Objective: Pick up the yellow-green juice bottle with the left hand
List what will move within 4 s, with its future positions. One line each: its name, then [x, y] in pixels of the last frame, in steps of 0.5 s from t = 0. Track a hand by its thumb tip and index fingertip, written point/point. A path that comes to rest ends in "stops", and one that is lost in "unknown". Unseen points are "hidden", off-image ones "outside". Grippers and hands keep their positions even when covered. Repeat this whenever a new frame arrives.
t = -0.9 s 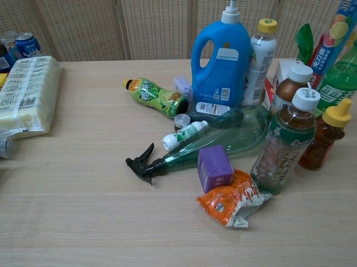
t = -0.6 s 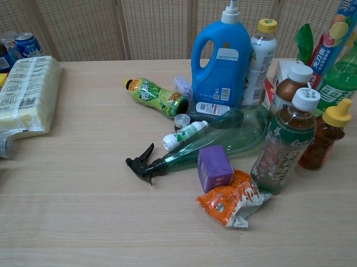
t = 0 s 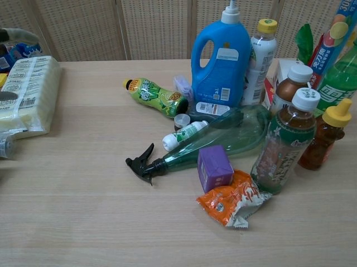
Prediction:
yellow-green juice bottle: [157, 97] [157, 97] [157, 97] [152, 105] [150, 111] [150, 109] [147, 90] [141, 67] hidden
left robot hand: [16, 96]/[38, 40] [103, 102]/[124, 60] [139, 103]/[161, 68] [135, 116]/[157, 86] [134, 127]/[153, 98] [139, 126]/[151, 99] [141, 106]/[148, 78] [136, 84]/[139, 54] outside

